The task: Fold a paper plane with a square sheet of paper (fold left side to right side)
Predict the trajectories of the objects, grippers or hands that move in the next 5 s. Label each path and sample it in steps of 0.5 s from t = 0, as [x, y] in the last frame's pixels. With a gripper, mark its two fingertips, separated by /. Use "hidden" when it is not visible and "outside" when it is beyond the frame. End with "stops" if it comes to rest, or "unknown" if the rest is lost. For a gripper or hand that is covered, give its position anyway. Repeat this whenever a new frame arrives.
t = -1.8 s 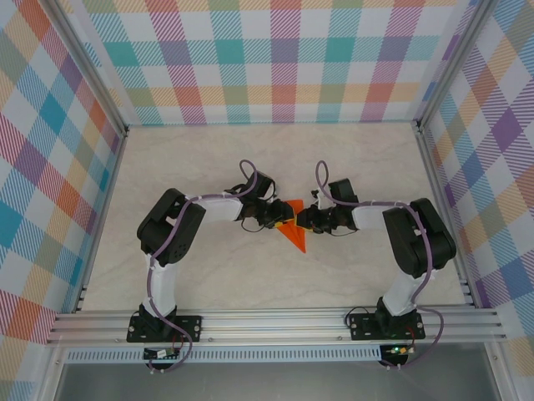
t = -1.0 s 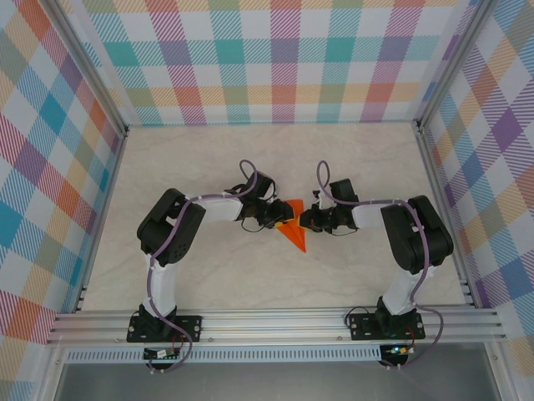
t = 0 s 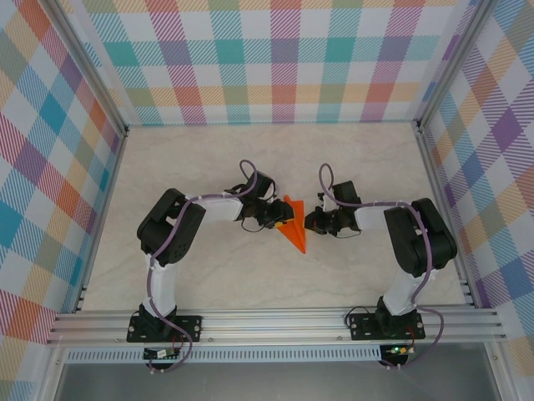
robot's left gripper: [286, 222]/[293, 219] [286, 222]/[294, 218] [300, 210]/[306, 208] [299, 217]/[304, 215] [296, 220]/[301, 218] stops
robot's right gripper: [303, 226]/[304, 226] [304, 226]/[304, 226] [303, 227]/[303, 227] [303, 227]/[304, 227] [304, 226]/[304, 226] [306, 216]/[311, 218] [294, 234]/[297, 235] [295, 239]/[298, 241] [295, 241]/[298, 242] [296, 242]/[299, 242] [302, 247]/[305, 247]

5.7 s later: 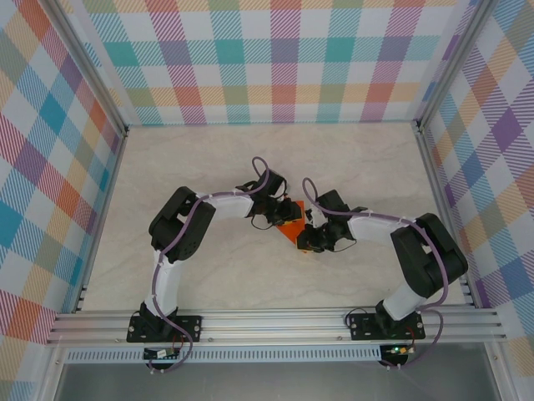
robot's left gripper: [295, 221]/[301, 219] [295, 221]/[301, 219] [295, 221]/[301, 219] [296, 221]/[301, 219] [296, 221]/[301, 219] [296, 221]/[301, 219] [294, 217]/[299, 215] [291, 204]/[296, 202] [277, 192]/[282, 189] [296, 216]/[300, 214] [301, 229]/[305, 228]
robot's right gripper: [297, 247]/[300, 248] [297, 247]/[300, 247] [298, 248]/[301, 248] [302, 253]/[304, 254] [307, 256]/[309, 256] [301, 245]/[302, 246] stops

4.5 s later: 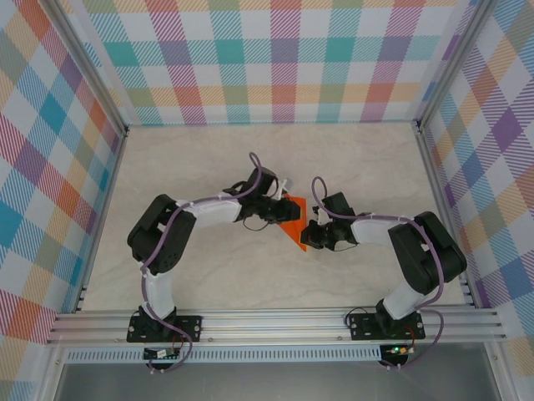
orange folded paper: [293, 220] [295, 220] [297, 220] [296, 221] [296, 221] [296, 220] [296, 220] [294, 203] [291, 178] [294, 179] [299, 189]
robot's left gripper: [296, 216]/[300, 215] [301, 229]/[305, 228] [302, 226]/[305, 225] [293, 209]/[298, 207] [287, 196]/[295, 192] [285, 208]/[293, 203] [301, 205]/[304, 204] [295, 176]/[295, 175] [288, 160]/[289, 160] [295, 161]/[296, 161] [284, 174]/[293, 170]
robot's right gripper: [301, 242]/[301, 242] [301, 243]/[301, 243] [302, 243]/[302, 243] [301, 243]/[301, 243] [301, 235]/[307, 236] [316, 223]/[334, 225] [318, 227]/[341, 229] [316, 217]/[331, 222] [306, 211]/[312, 215] [300, 204]/[303, 207] [306, 210]/[307, 210]

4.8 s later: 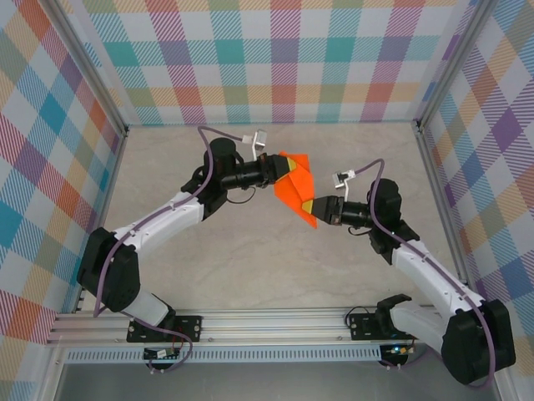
orange folded paper: [297, 185] [301, 197] [294, 213] [293, 216] [293, 217] [293, 219] [295, 220] [295, 221] [293, 223] stops
robot's left gripper: [295, 168]/[296, 166] [234, 171]/[251, 167] [165, 192]/[184, 181] [164, 196]/[184, 184] [182, 192]/[207, 180] [248, 205]/[268, 198] [282, 210]/[290, 205] [284, 212]/[284, 212] [284, 209]/[284, 209] [285, 209]/[285, 209] [269, 206]/[278, 203]
robot's right gripper: [303, 206]/[304, 206] [305, 216]/[306, 216] [302, 218]/[303, 217] [298, 229]/[300, 225] [282, 244]/[303, 221] [306, 229]/[332, 223] [315, 220]/[333, 225] [312, 210]/[326, 217] [303, 206]/[312, 211] [301, 210]/[304, 212] [303, 212]/[304, 212]

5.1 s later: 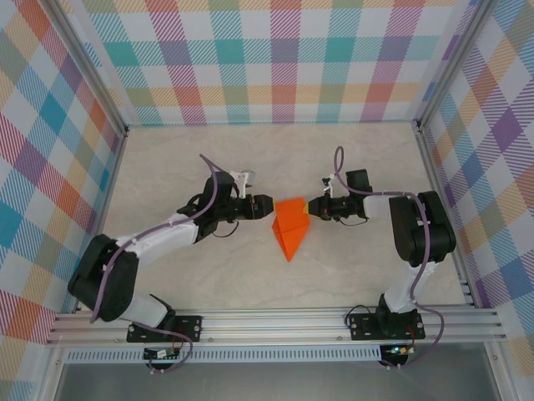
orange folded paper: [290, 225] [289, 228] [288, 230] [287, 232] [287, 232] [286, 233] [285, 234] [285, 235] [286, 234] [286, 232] [284, 230]
robot's left gripper: [265, 205]/[275, 205] [287, 251]/[302, 261] [289, 246]/[303, 255] [286, 249]/[294, 255] [285, 250]/[292, 255] [284, 247]/[298, 258] [281, 246]/[290, 253] [283, 249]/[288, 254] [285, 250]/[288, 252] [285, 246]/[288, 248] [277, 246]/[281, 247]
robot's right gripper: [303, 211]/[304, 211] [302, 216]/[302, 216] [302, 220]/[303, 220] [301, 221]/[302, 222] [301, 222]/[303, 223] [301, 221]/[302, 222] [300, 224]/[301, 225] [300, 224]/[301, 225] [303, 214]/[313, 220] [329, 209]/[346, 217] [321, 225]/[335, 232]

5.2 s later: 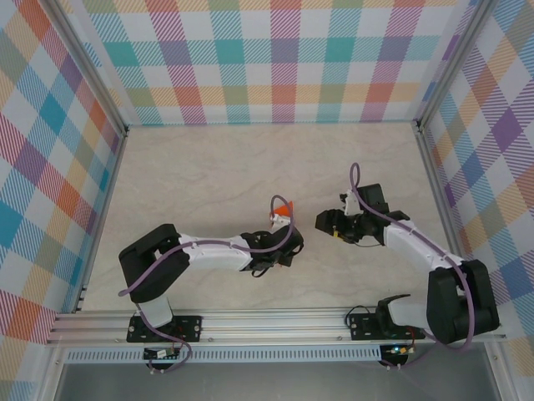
robot's left gripper: [281, 245]/[285, 246] [285, 245]/[289, 246] [289, 246]/[291, 246] [288, 246]/[289, 246] [289, 246]/[289, 246] [289, 246]/[289, 246] [288, 245]/[292, 244] [279, 245]/[291, 242] [263, 228]/[272, 223] [276, 226]/[281, 223] [281, 223]/[281, 223]
robot's right gripper: [315, 225]/[329, 232] [311, 231]/[323, 238] [305, 219]/[313, 226] [301, 221]/[309, 227] [295, 225]/[302, 230] [288, 225]/[294, 229] stops

